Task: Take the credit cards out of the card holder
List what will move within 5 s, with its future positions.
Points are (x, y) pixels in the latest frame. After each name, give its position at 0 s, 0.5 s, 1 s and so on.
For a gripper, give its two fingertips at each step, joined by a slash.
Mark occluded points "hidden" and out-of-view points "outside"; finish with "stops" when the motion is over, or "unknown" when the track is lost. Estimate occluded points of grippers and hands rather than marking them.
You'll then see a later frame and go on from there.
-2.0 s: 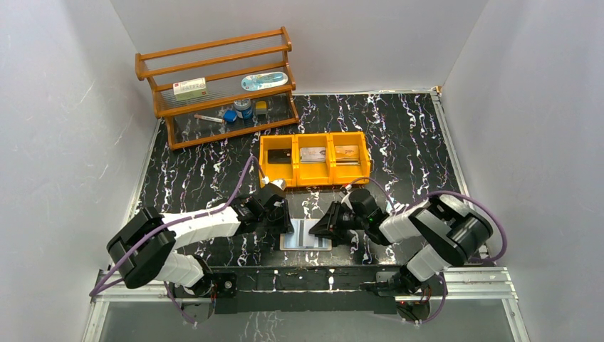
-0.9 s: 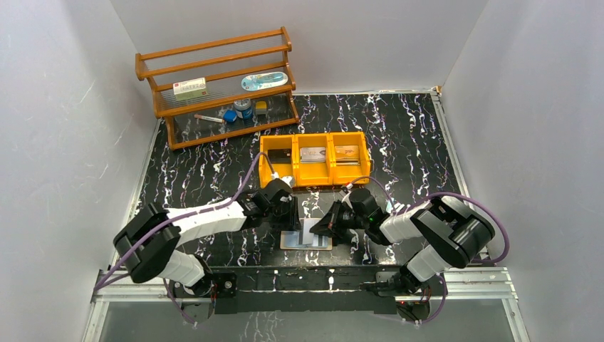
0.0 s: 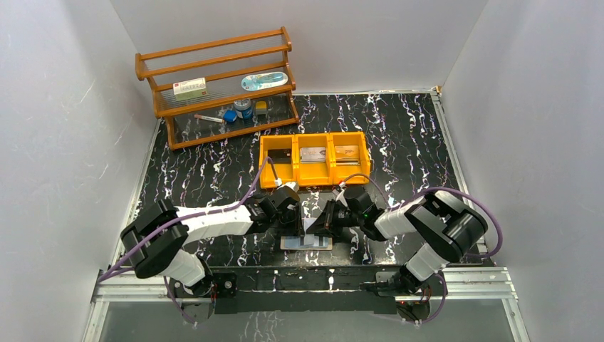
open tan card holder with blue sleeves: (307, 233) (306, 233) (306, 233) (305, 233) (303, 232) (299, 232) stops
grey credit card with black stripe: (310, 232) (310, 232) (310, 232) (311, 232) (314, 227) (317, 215) (319, 202) (324, 182) (321, 163) (316, 154) (311, 155)
silver credit card with black stripe: (316, 233) (315, 234) (315, 234) (315, 234) (313, 232) (309, 231) stops
robot's left gripper: (297, 234)/(303, 234) (288, 233)/(295, 233) (291, 226)/(298, 227) (292, 233)/(298, 233) (287, 233)/(293, 233) (279, 230)/(289, 230) (247, 208)/(274, 208) (219, 196)/(248, 192) (210, 199)/(239, 192) stops
robot's right gripper: (306, 231)/(307, 231) (308, 231)/(308, 231) (308, 231)/(308, 231) (310, 231)/(310, 232) (315, 224)/(315, 224) (316, 223)/(316, 223) (318, 200)/(318, 200) (323, 179)/(323, 179) (320, 159)/(320, 159) (321, 151)/(321, 151) (315, 149)/(315, 149)

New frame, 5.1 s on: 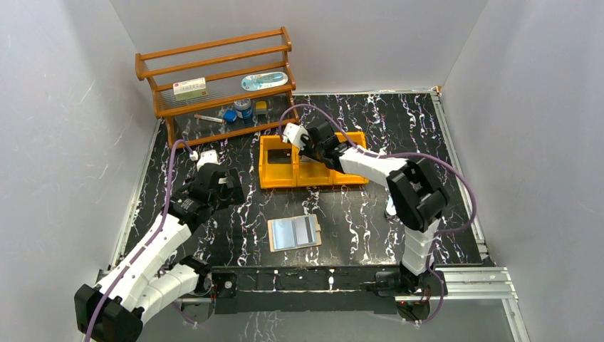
robot's left gripper: (209, 199)/(239, 193) (209, 200)/(239, 194) (209, 200)/(239, 194) (210, 200)/(239, 194) (222, 200)/(250, 196) (272, 210)/(287, 209) (286, 228)/(297, 225) (287, 231)/(298, 228) (289, 233)/(295, 231) stops
robot's right gripper: (315, 148)/(315, 148) (311, 155)/(312, 150) (312, 156)/(314, 148) (307, 155)/(318, 149) (314, 209)/(319, 209) (305, 228)/(310, 229) (310, 233)/(312, 233) stops

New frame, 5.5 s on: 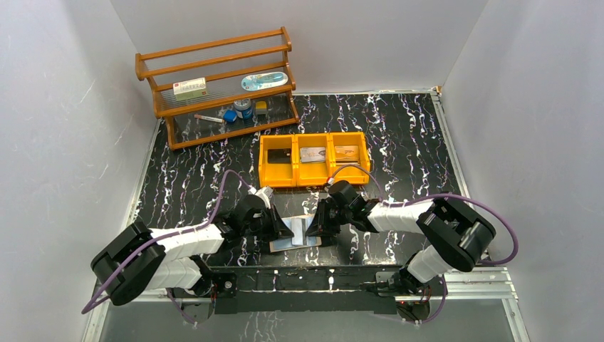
silver credit card with black stripe: (298, 231) (296, 231) (295, 231) (295, 231) (293, 231) (290, 227) (286, 217) (289, 210) (296, 205) stops
robot's left gripper: (293, 234)/(293, 234) (288, 234)/(289, 234) (289, 234)/(290, 234) (292, 232)/(295, 231) (291, 233)/(292, 232) (286, 229)/(287, 229) (281, 220)/(282, 219) (283, 206)/(284, 205) (293, 206)/(293, 206) stops
robot's right gripper: (307, 233)/(309, 234) (307, 232)/(309, 233) (299, 227)/(301, 228) (302, 230)/(304, 231) (302, 230)/(304, 231) (300, 229)/(306, 230) (300, 216)/(312, 218) (319, 198)/(331, 202) (309, 204)/(313, 208) (304, 204)/(305, 206) (303, 205)/(303, 205)

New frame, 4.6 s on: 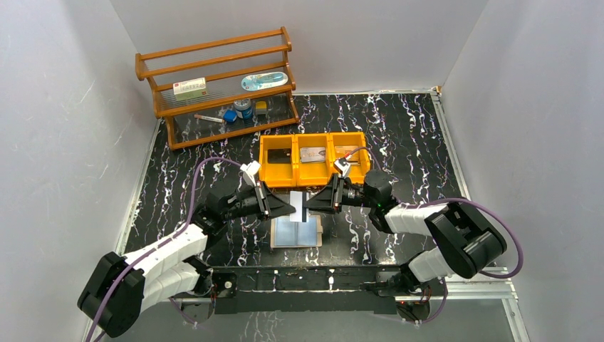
silver credit card with black stripe: (299, 206) (300, 206) (309, 189) (319, 172) (320, 158) (316, 152) hidden hidden hidden hidden (313, 154)
robot's left gripper: (295, 209)/(295, 208) (296, 207)/(296, 207) (288, 213)/(296, 208) (245, 200)/(270, 196) (217, 200)/(246, 197) stops
robot's right gripper: (304, 204)/(305, 206) (303, 205)/(303, 205) (303, 207)/(303, 207) (317, 193)/(317, 193) (326, 165)/(326, 165) (317, 150)/(317, 150) (313, 149)/(313, 149) (314, 149)/(314, 149) (314, 153)/(314, 151) (315, 160)/(316, 153) (305, 150)/(313, 140)

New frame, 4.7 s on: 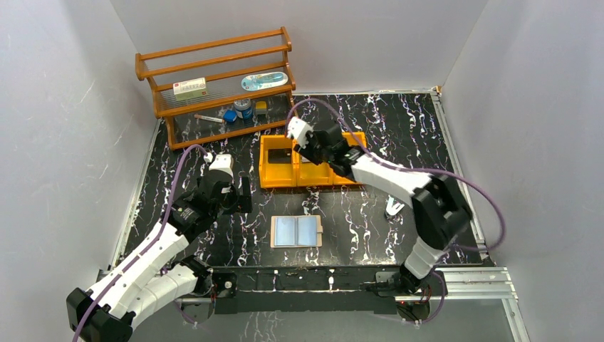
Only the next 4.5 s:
robot's left gripper: (220, 198)/(250, 198) (206, 197)/(236, 192) (198, 202)/(229, 193) stops
robot's right gripper: (307, 152)/(313, 142) (291, 201)/(309, 198) (276, 226)/(298, 222) (278, 229)/(295, 225) (279, 229)/(293, 227) (281, 231)/(295, 231) (283, 229)/(297, 229) (276, 233)/(296, 230) (278, 236)/(296, 233) (283, 233)/(295, 232)

